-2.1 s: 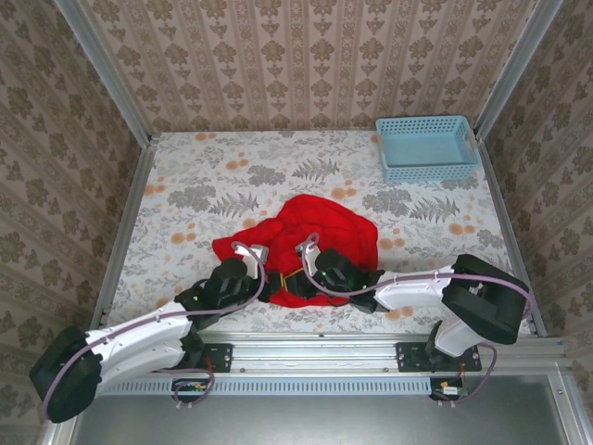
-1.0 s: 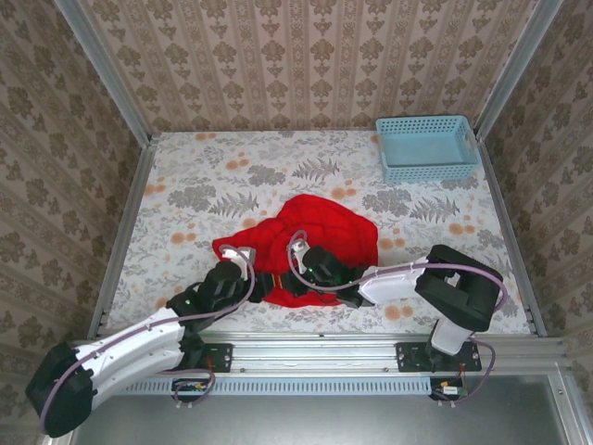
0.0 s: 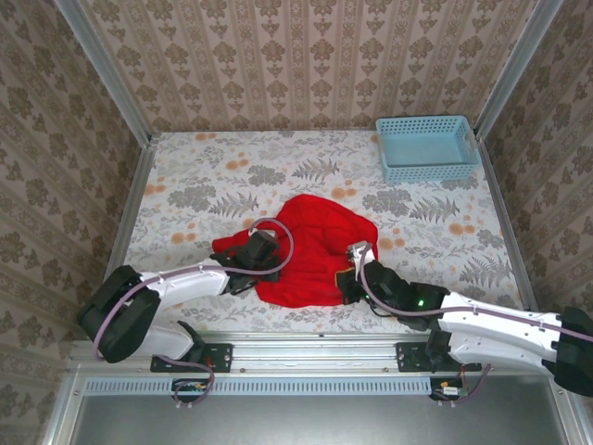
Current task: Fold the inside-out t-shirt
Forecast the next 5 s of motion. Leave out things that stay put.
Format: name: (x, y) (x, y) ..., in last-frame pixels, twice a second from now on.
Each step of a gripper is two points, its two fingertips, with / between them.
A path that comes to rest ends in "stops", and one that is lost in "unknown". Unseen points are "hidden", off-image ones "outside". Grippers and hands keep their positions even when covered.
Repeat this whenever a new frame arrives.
robot's left gripper: (270, 265)/(276, 265) (276, 262)/(277, 262) (271, 262)/(272, 262) (271, 262)/(272, 262) (271, 262)/(272, 262) (271, 264)/(272, 264) (272, 264)/(272, 264) (272, 264)/(272, 264) (271, 263)/(271, 264) (271, 264)/(271, 264) (264, 252)/(264, 252)
robot's right gripper: (338, 273)/(338, 273) (371, 275)/(372, 275) (376, 270)/(385, 270) (357, 275)/(370, 275) (343, 277)/(353, 276) (345, 273)/(346, 273) (379, 270)/(380, 270) (382, 265)/(387, 265) (377, 267)/(392, 268) (367, 266)/(367, 266) (374, 250)/(375, 250)

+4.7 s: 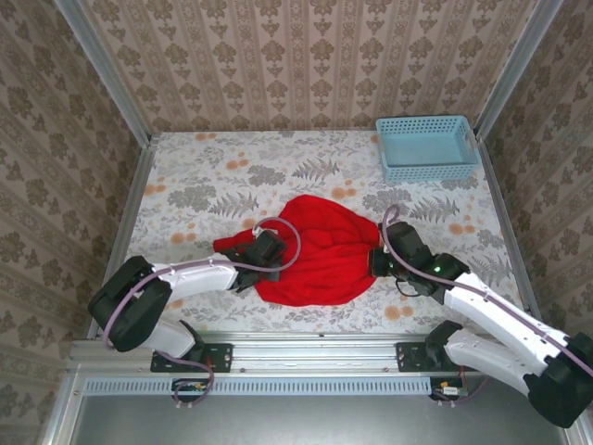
robot's left gripper: (269, 263)/(269, 263) (257, 247)/(257, 247) (249, 247)/(250, 247) (249, 252)/(249, 252) (250, 241)/(250, 241) (259, 244)/(260, 244) (258, 249)/(258, 249) stops
robot's right gripper: (372, 256)/(372, 256) (377, 254)/(381, 253) (365, 258)/(380, 256) (336, 253)/(343, 251) (351, 228)/(352, 228) (334, 276)/(341, 270) (350, 246)/(366, 244) (348, 261)/(354, 260) (356, 242)/(357, 242) (362, 250)/(362, 250) (355, 253)/(367, 250)

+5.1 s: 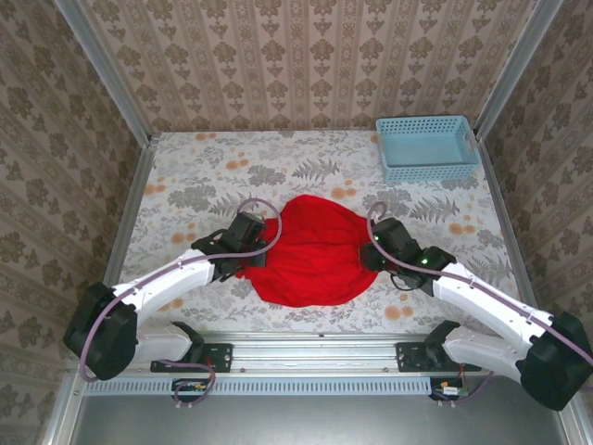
robot's left gripper: (258, 249)/(258, 249) (258, 250)/(258, 250) (257, 250)/(257, 250) (250, 243)/(250, 243) (251, 230)/(252, 230) (257, 234)/(258, 235) (262, 242)/(263, 242) stops
robot's right gripper: (363, 251)/(375, 250) (358, 264)/(369, 263) (359, 265)/(360, 265) (389, 243)/(390, 243) (393, 227)/(394, 227) (376, 237)/(377, 237) (367, 222)/(373, 222) (360, 242)/(368, 242) (351, 248)/(358, 249) (364, 240)/(365, 240) (390, 236)/(391, 236)

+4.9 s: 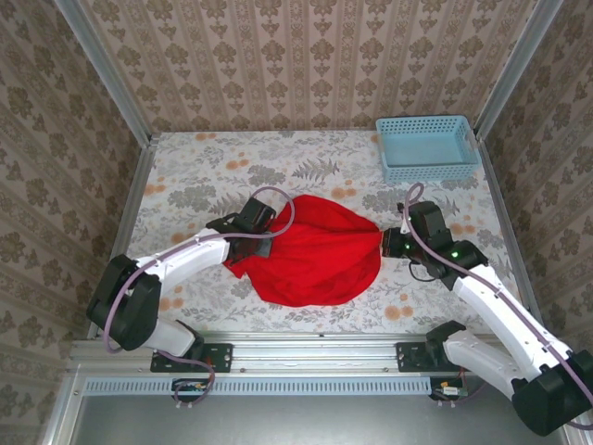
red t-shirt: (309, 251) (311, 249) (307, 246) (286, 210) (289, 225) (300, 239) (301, 241) (297, 241) (291, 241) stops
robot's left gripper: (259, 242)/(259, 242) (269, 237)/(269, 237) (269, 229)/(269, 229) (233, 141)/(233, 141) (278, 182)/(278, 183) (238, 230)/(261, 231) (246, 246)/(258, 245) (242, 222)/(242, 222) (189, 184)/(190, 184) (191, 243)/(192, 243) (192, 240)/(192, 240)
robot's right gripper: (386, 237)/(386, 237) (386, 210)/(387, 210) (400, 228)/(401, 228) (386, 163)/(387, 163) (397, 174)/(398, 174) (413, 208)/(413, 208) (413, 208)/(413, 209) (418, 208)/(419, 208) (419, 213)/(420, 213) (357, 235)/(374, 230) (318, 269)/(331, 257)

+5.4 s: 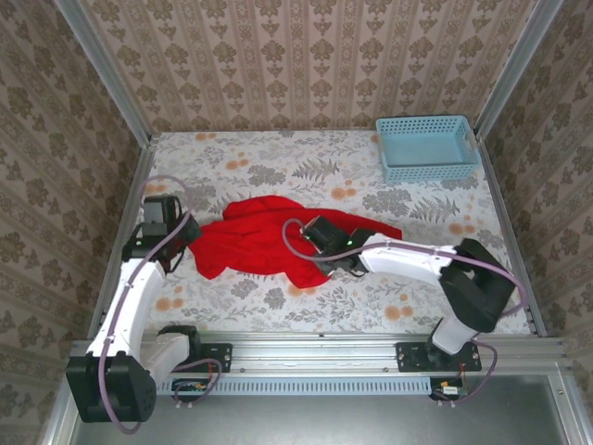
red t-shirt: (285, 240) (278, 242) (271, 244) (271, 244) (271, 244) (271, 244) (271, 244) (276, 236) (317, 254) (316, 258) (316, 259)
robot's left gripper: (189, 228)/(189, 227) (181, 195)/(181, 194) (188, 217)/(189, 217) (189, 218)/(189, 218) (188, 218)/(189, 218) (189, 216)/(189, 216) (189, 213)/(189, 213) (145, 147)/(145, 147) (164, 146)/(165, 146) (261, 225)/(276, 224) (283, 232)/(299, 243)
robot's right gripper: (325, 254)/(326, 253) (323, 231)/(324, 231) (316, 259)/(327, 251) (306, 254)/(320, 240) (317, 241)/(324, 234) (313, 239)/(321, 231) (318, 244)/(318, 244) (322, 190)/(322, 189) (334, 200)/(335, 199) (373, 258)/(374, 257) (390, 253)/(391, 253)

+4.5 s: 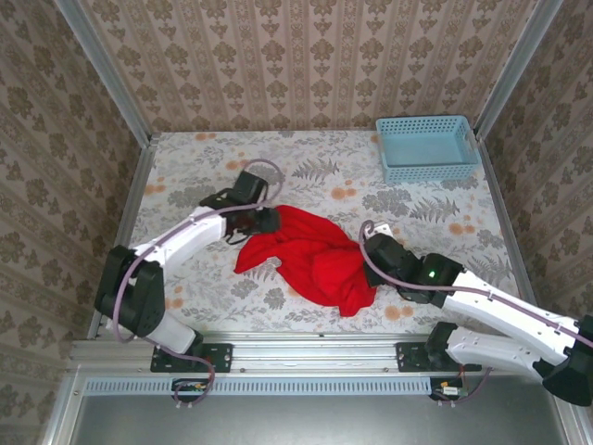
red t-shirt: (316, 258) (316, 259) (316, 260) (312, 249) (239, 200) (187, 205) (212, 219) (253, 232) (295, 244) stops
robot's left gripper: (260, 225)/(275, 223) (283, 232)/(299, 243) (289, 240)/(289, 240) (253, 199)/(254, 199) (133, 103)/(133, 103) (67, 47)/(67, 47) (235, 104)/(235, 104) (318, 137)/(331, 140) (200, 171)/(227, 166) (196, 205)/(218, 198) (200, 217)/(211, 212)
robot's right gripper: (372, 258)/(373, 257) (390, 253)/(391, 253) (390, 254)/(391, 253) (388, 242)/(388, 242) (310, 201)/(311, 201) (262, 221)/(263, 220) (318, 259)/(319, 259) (366, 263)/(370, 266) (360, 235)/(379, 238) (319, 208)/(336, 206) (307, 194)/(319, 190)

